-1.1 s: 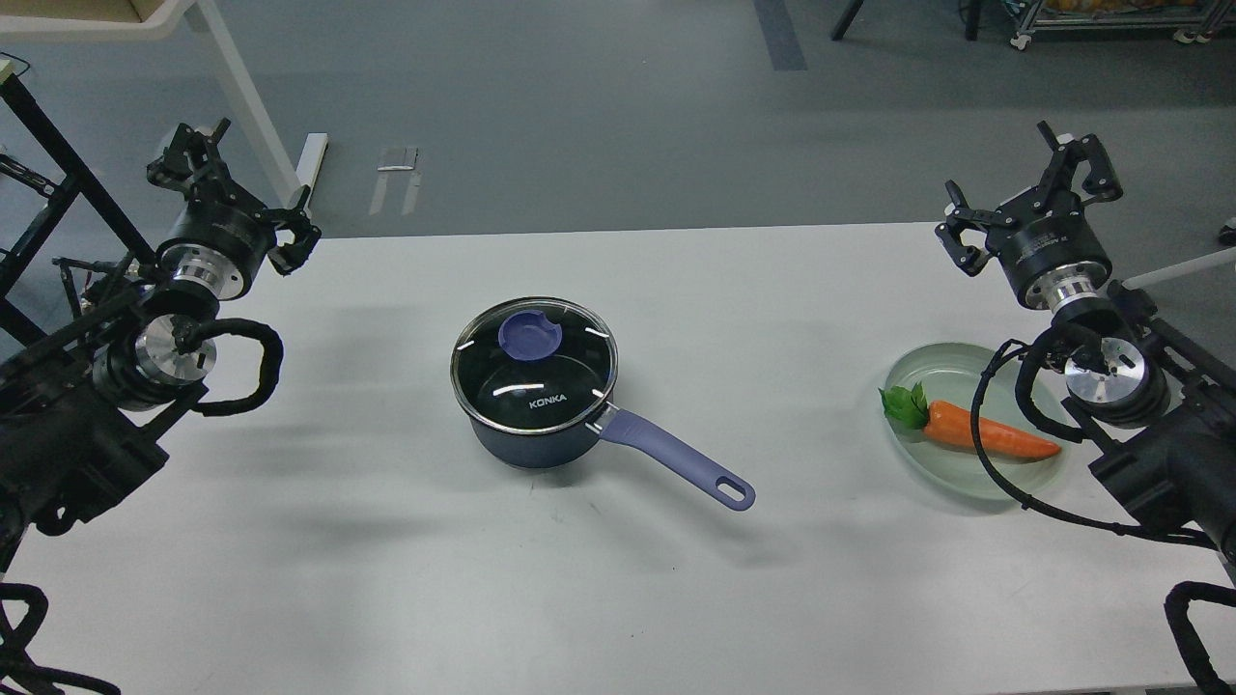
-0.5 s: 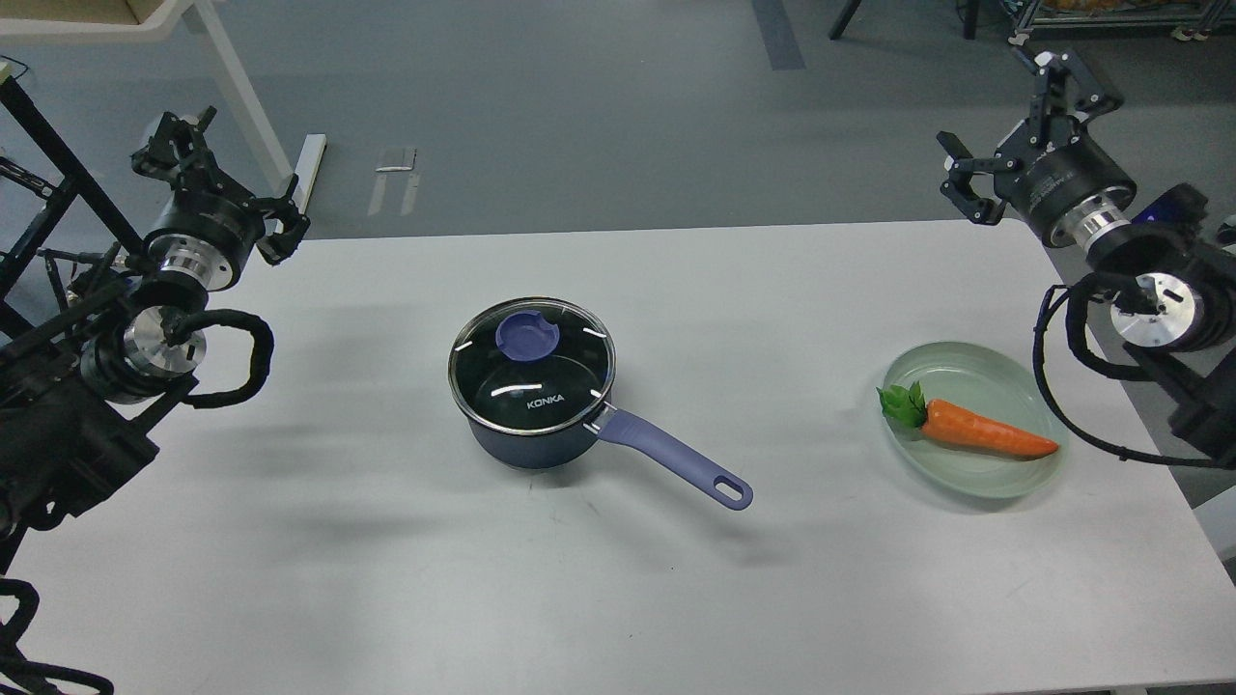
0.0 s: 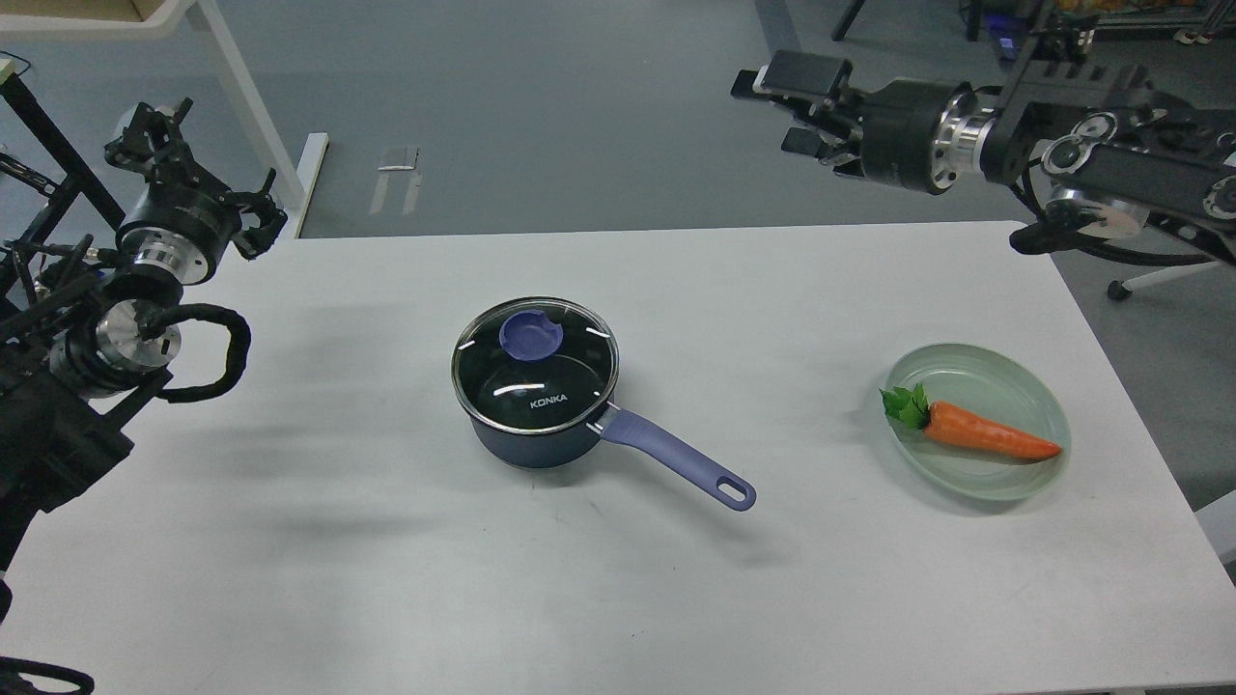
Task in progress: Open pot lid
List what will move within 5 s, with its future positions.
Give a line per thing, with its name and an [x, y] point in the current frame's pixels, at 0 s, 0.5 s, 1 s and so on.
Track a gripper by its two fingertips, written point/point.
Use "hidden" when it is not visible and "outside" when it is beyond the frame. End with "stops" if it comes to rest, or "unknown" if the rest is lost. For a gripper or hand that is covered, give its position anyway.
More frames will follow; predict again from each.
glass lid with blue knob: [535, 363] [535, 363] [535, 363] [543, 358] [570, 347] [590, 346] [591, 347] [593, 347] [594, 347] [594, 336] [513, 328]
blue saucepan: [558, 394] [558, 394] [558, 394] [567, 389] [592, 378] [611, 379] [614, 380] stops
robot's left gripper: [185, 98]/[264, 163] [187, 77]/[265, 146] [164, 71]/[245, 142] [193, 75]/[266, 148] [410, 87]/[427, 166] [653, 276]/[600, 260] [624, 315]/[567, 280] [626, 340]/[572, 297] [614, 337]/[573, 305] [612, 324]/[585, 302] [527, 283]/[500, 260]
robot's right gripper: [704, 119]/[758, 158] [652, 426]/[694, 383] [661, 473]/[691, 438] [673, 477]/[682, 467] [707, 459]/[714, 452] [722, 464]/[728, 458] stops

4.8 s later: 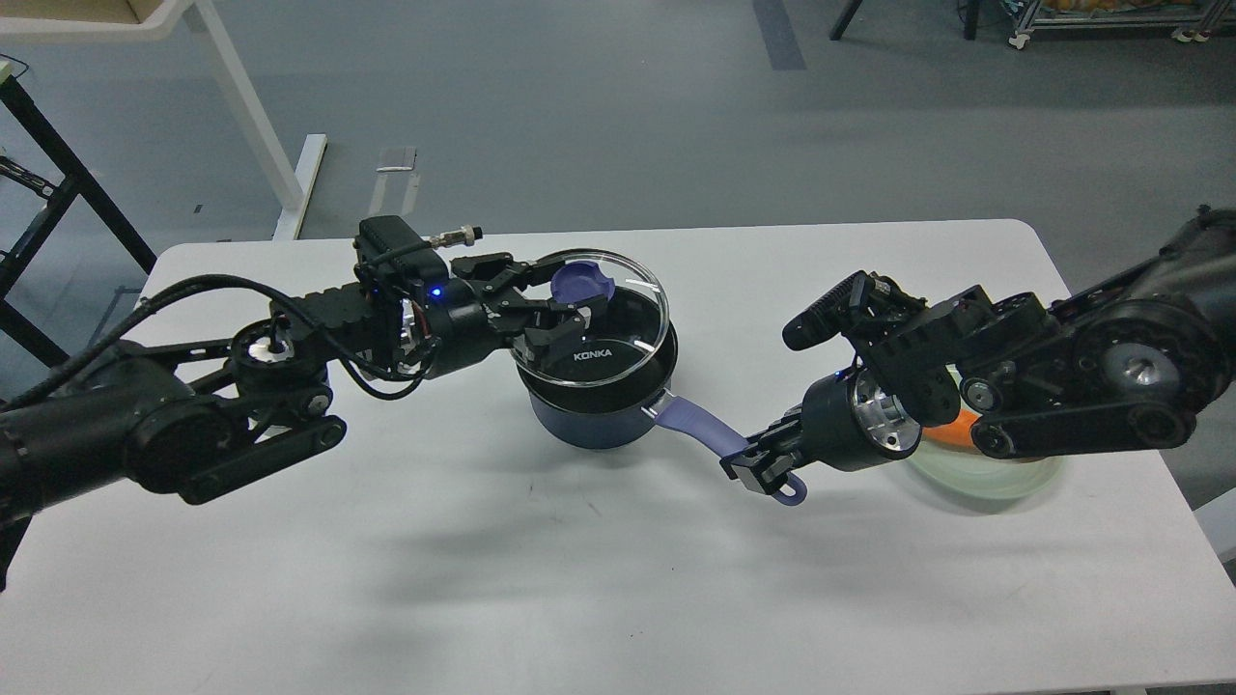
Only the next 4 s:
glass lid with blue knob: [589, 317] [361, 351] [303, 417] [311, 426] [320, 435] stops
robot's left gripper: [596, 299]/[569, 276] [368, 330]/[339, 315] [313, 393]/[280, 380] [327, 406]/[286, 392] [320, 397]/[260, 382] [292, 249]/[238, 270] [279, 167]/[257, 225] [294, 148]/[326, 221] [293, 116]/[354, 182]
robot's right gripper: [727, 465]/[734, 460] [735, 464]/[742, 458] [739, 464]/[746, 458] [738, 463]/[745, 457] [730, 467]/[750, 450] [721, 461]/[777, 417] [768, 162]/[822, 194] [934, 64]/[909, 152] [998, 46]/[915, 113]

